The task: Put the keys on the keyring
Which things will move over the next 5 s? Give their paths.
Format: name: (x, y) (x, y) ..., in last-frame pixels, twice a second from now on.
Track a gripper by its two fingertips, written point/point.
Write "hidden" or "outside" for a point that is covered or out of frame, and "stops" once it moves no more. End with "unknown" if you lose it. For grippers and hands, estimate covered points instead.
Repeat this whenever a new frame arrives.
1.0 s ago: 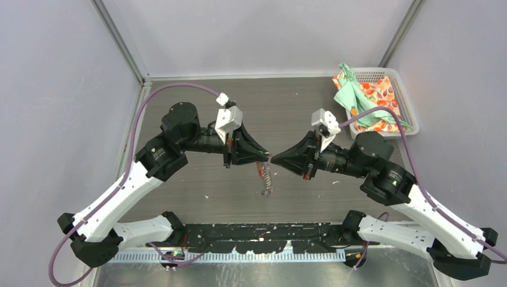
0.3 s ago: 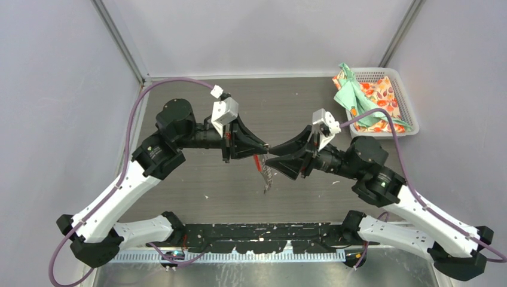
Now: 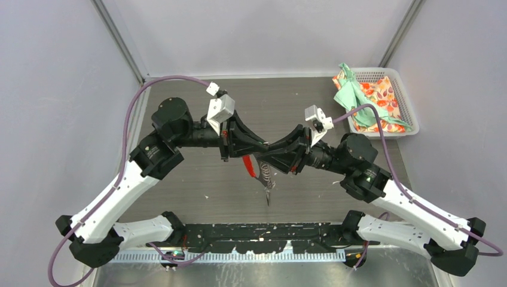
metal keyring holder with red handle: (260, 171) (265, 171) (261, 169) (267, 161) (276, 158) (284, 162) (289, 164) (291, 164) (292, 162) stops
green-headed key: hidden hidden (262, 143) (265, 137) (268, 136) (267, 146) (268, 155) stops
robot's left gripper: (268, 145)/(268, 147) (267, 146)/(267, 147) (265, 145)/(265, 147) (260, 134)/(261, 136) (257, 125)/(260, 147) (265, 125)/(265, 136) (268, 143)/(268, 149) (269, 147)/(268, 156) (271, 148)/(271, 154) (272, 151)/(272, 151) (272, 146)/(272, 146)
robot's right gripper: (258, 155)/(258, 150) (264, 153)/(264, 152) (262, 150)/(262, 150) (273, 143)/(273, 143) (273, 146)/(273, 146) (272, 150)/(272, 150) (276, 155)/(276, 155) (277, 155)/(277, 155) (279, 155)/(279, 155) stops

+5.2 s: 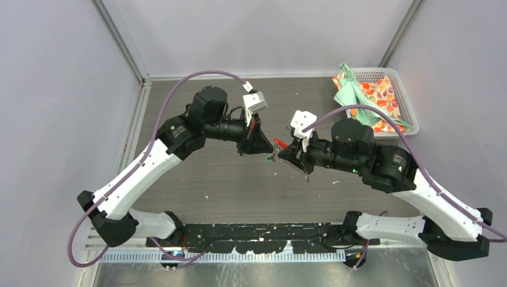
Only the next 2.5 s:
robot's left gripper: (273, 148)/(273, 149) (270, 144)/(271, 146) (215, 99)/(234, 111) (170, 130)/(192, 135) (175, 145)/(196, 149) (180, 138)/(200, 142)
robot's right gripper: (279, 153)/(279, 153) (275, 157)/(275, 157) (273, 152)/(273, 152) (264, 155)/(281, 146) (347, 117)/(368, 128) (354, 126)/(373, 139)

